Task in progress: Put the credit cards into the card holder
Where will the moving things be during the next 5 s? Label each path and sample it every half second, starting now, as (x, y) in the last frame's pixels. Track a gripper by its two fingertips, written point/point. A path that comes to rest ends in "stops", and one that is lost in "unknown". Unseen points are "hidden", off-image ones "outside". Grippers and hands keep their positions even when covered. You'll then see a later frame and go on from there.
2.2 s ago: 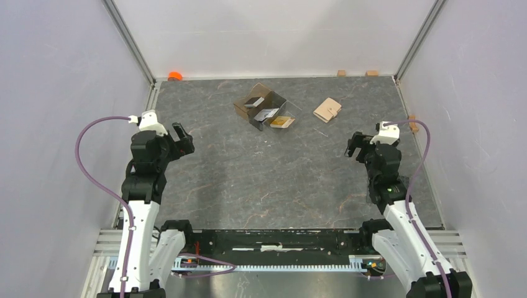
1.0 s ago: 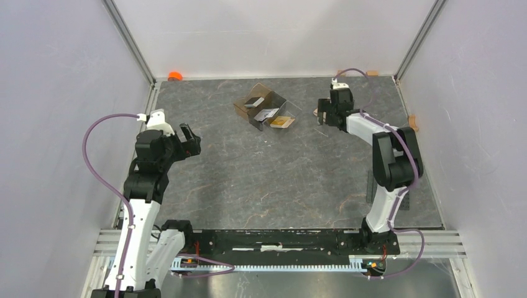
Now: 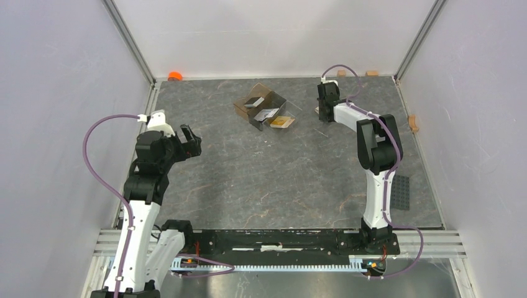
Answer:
tan card holder wallet: (328, 109) (328, 107) (329, 106) (328, 106) (327, 106) (323, 110) (319, 114) (325, 144) (312, 176) (302, 191) (298, 197)
robot's left gripper: (176, 144)/(199, 138) (186, 146)/(207, 142) (189, 147)/(210, 144) (190, 147)/(211, 144) (190, 147)/(211, 144) (190, 147)/(211, 144) (190, 147)/(211, 144) (201, 148)/(221, 147) (248, 179)/(264, 180) (271, 192)/(285, 190) (283, 193)/(290, 191)
robot's right gripper: (328, 118)/(331, 117) (333, 129)/(334, 129) (339, 110)/(350, 113) (337, 102)/(344, 108) (336, 100)/(340, 104) (325, 101)/(334, 104) (321, 109)/(329, 110) (332, 141)/(338, 142) (318, 171)/(322, 171) (309, 183)/(309, 183) (304, 190)/(304, 190)

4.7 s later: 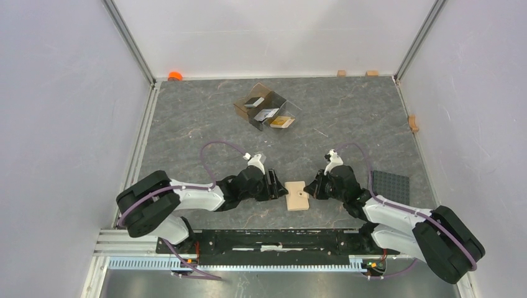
tan card holder wallet: (297, 196) (298, 197) (292, 190) (277, 191) (276, 200) (277, 193) (276, 193) (274, 195) (266, 198) stops
robot's left gripper: (275, 193)/(287, 191) (290, 194)/(290, 194) (286, 185)/(286, 185) (273, 183)/(273, 183) (274, 191)/(274, 191) (274, 185)/(274, 185) (274, 186)/(274, 186) (270, 185)/(270, 185) (260, 193)/(260, 193) stops
robot's right gripper: (304, 188)/(304, 188) (304, 190)/(304, 190) (303, 170)/(309, 168) (293, 188)/(295, 182) (287, 197)/(288, 192) (284, 204)/(284, 199) (280, 201)/(280, 201) (282, 201)/(282, 198) (285, 194)/(297, 186) (283, 201)/(295, 196) (275, 196)/(282, 193)

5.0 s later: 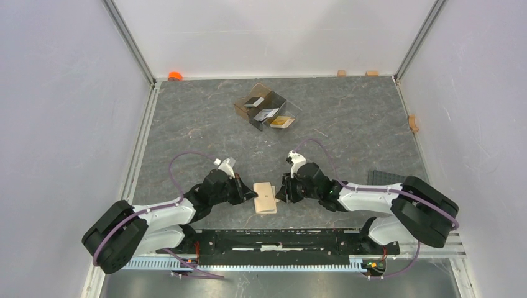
robot's left gripper: (257, 194)/(257, 194) (249, 191)/(263, 187) (256, 194)/(272, 192) (257, 194)/(273, 193) (251, 197)/(267, 197) (235, 199)/(252, 198) (261, 182)/(274, 182) (272, 189)/(281, 189) (272, 192)/(281, 191) stops
robot's right gripper: (276, 195)/(280, 193) (280, 186)/(280, 186) (281, 188)/(281, 188) (280, 187)/(280, 187) (283, 187)/(283, 187) (289, 186)/(289, 186) stops

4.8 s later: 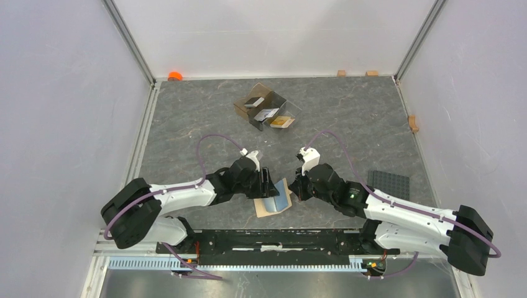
tan card holder wallet: (273, 198) (273, 198) (273, 198) (274, 198) (277, 198) (281, 198) stops
robot's left gripper: (268, 194)/(279, 193) (270, 194)/(283, 194) (272, 193)/(285, 192) (271, 194)/(284, 193) (263, 194)/(277, 193) (246, 200)/(262, 199) (245, 188)/(266, 187) (272, 137)/(293, 143) (280, 122)/(297, 132) stops
robot's right gripper: (290, 186)/(290, 186) (290, 186)/(290, 186) (290, 186)/(290, 186) (290, 186)/(290, 186) (297, 185)/(297, 185) (308, 187)/(308, 187) (302, 186)/(318, 181) (315, 166)/(338, 162) (316, 165)/(337, 161) (313, 168)/(333, 163) (313, 168)/(333, 163)

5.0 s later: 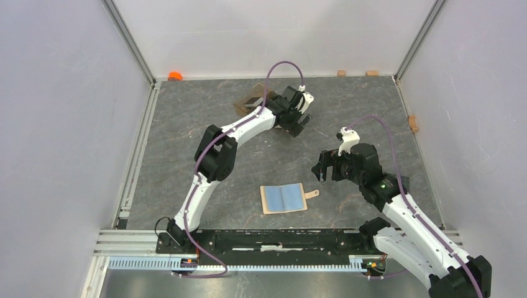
orange credit card: hidden hidden hidden hidden hidden (281, 159) (279, 185) (284, 184) (292, 199) stops
robot's left gripper: (283, 121)/(298, 133) (286, 121)/(300, 133) (286, 122)/(294, 128) (288, 121)/(289, 122) (286, 113)/(286, 113) (283, 155)/(283, 155) (282, 183)/(282, 183) (280, 176)/(287, 183) (254, 193)/(269, 193) stops
robot's right gripper: (313, 168)/(333, 163) (313, 169)/(333, 164) (314, 169)/(333, 164) (314, 169)/(333, 164) (316, 162)/(336, 156) (303, 164)/(315, 151) (287, 192)/(290, 183) (287, 187)/(287, 187) (295, 205)/(295, 205) (292, 203)/(292, 203) (290, 202)/(290, 202)

